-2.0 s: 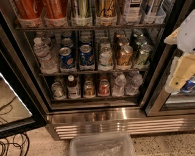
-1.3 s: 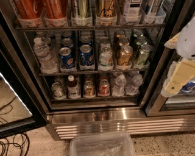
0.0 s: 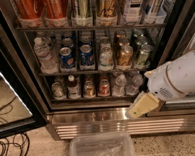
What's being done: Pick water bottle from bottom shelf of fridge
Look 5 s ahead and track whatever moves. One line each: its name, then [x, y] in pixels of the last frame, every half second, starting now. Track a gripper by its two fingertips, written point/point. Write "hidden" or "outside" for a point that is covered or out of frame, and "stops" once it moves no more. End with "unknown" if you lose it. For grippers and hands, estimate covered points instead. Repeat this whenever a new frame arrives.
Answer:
robot gripper: [128, 117]/[145, 74] [119, 123]/[142, 87] [111, 125]/[141, 97] [110, 121]/[142, 96] [110, 116]/[142, 96] [109, 110]/[144, 94] [109, 106]/[145, 94] [109, 106]/[145, 94] [111, 105]/[145, 97] [114, 104]/[144, 100] [114, 102]/[141, 99]

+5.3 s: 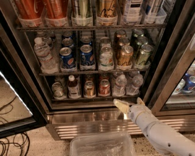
robot gripper: [115, 101]/[139, 98] [117, 98]/[135, 96] [119, 96]/[135, 94] [121, 94]/[139, 92] [123, 91]/[142, 91] [124, 89]/[142, 89] [124, 87]/[142, 87] [125, 86]/[142, 86] [128, 84]/[143, 84] [129, 82]/[143, 82] [128, 82]/[143, 81]

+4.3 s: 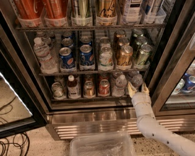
clear plastic water bottle: [135, 84] [134, 84] [134, 83] [134, 83] [133, 83] [133, 83] [134, 82] [135, 82] [136, 82] [137, 81] [138, 80]
robot gripper: [129, 82]/[144, 83] [128, 82]/[143, 81] [127, 81]/[143, 80] [127, 81]/[142, 79] [127, 81]/[141, 80] [127, 81]/[140, 80] [128, 79]/[141, 79] [129, 78]/[142, 78] [130, 77]/[144, 78] [131, 74]/[145, 76] [132, 74]/[146, 76]

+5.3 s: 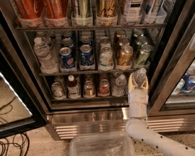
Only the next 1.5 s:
clear plastic water bottle: [138, 80] [135, 80] stops
robot gripper: [132, 74]/[146, 76] [128, 74]/[143, 76] [127, 75]/[142, 76] [126, 75]/[142, 76]

